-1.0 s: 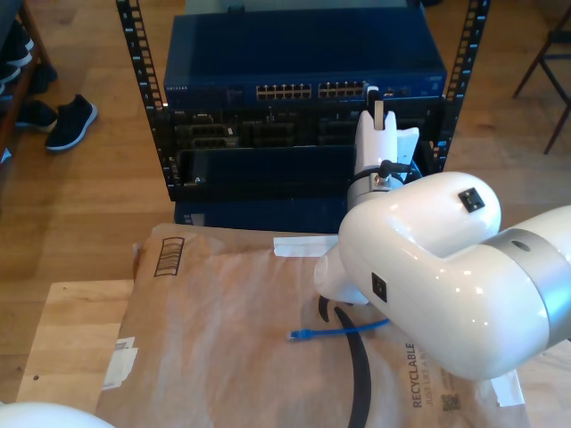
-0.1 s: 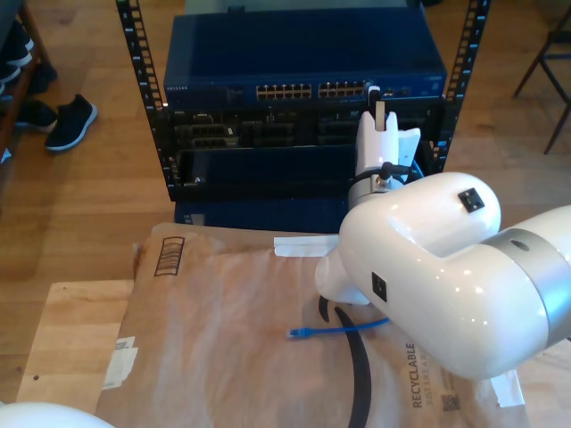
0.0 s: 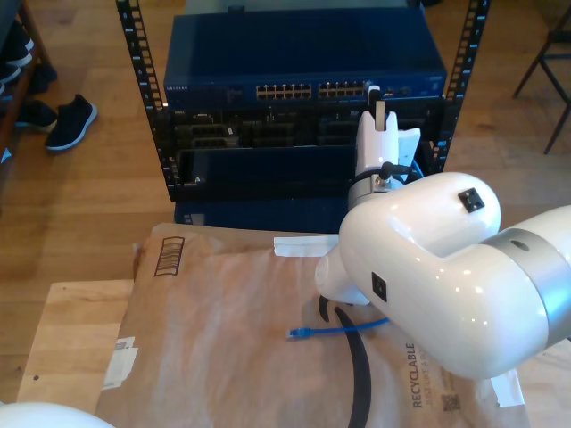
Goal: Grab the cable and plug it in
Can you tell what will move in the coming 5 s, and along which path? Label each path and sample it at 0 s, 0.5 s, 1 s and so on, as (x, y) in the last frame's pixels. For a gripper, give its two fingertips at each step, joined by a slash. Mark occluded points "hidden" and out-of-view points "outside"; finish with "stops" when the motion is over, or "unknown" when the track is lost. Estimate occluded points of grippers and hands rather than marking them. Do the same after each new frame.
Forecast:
robot's right gripper: (374, 95)/(373, 100) (373, 96)/(373, 101) (373, 96)/(373, 101) (375, 96)/(374, 101) (378, 96)/(378, 100) (372, 95)/(371, 100) (371, 98)/(370, 103) (369, 93)/(369, 97) (366, 91)/(365, 99) (365, 112)/(365, 132) (403, 114)/(414, 157)

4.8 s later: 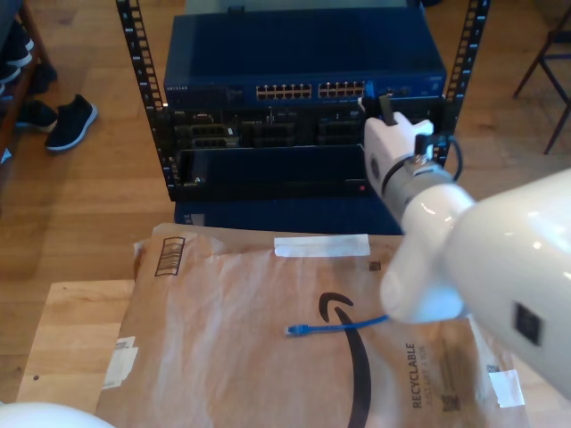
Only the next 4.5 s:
robot's right gripper: (366, 108)/(369, 144) (472, 127)/(493, 176) outside outside outside outside outside outside outside outside

